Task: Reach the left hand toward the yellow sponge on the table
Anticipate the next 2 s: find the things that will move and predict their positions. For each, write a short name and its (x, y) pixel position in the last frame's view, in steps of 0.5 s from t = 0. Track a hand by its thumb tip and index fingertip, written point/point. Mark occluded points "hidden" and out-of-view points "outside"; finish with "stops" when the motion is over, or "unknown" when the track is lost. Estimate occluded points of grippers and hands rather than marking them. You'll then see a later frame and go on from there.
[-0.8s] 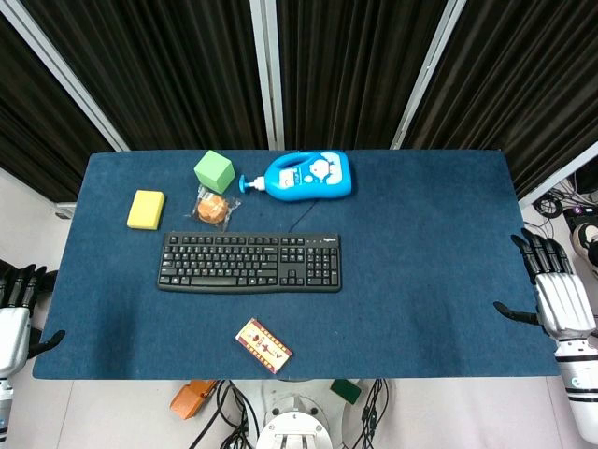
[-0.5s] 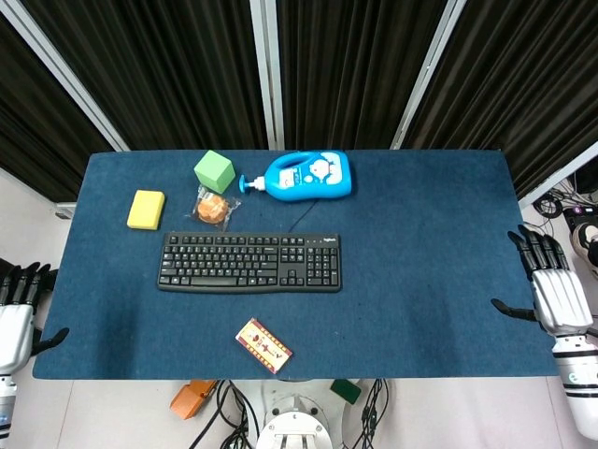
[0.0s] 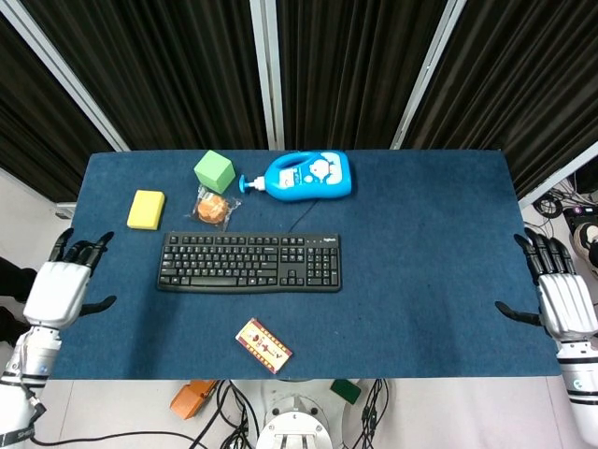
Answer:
left robot hand: (115, 297)/(113, 233) (160, 257)/(174, 234) (158, 265)/(171, 247) (156, 267)/(172, 253) (155, 268)/(172, 254)

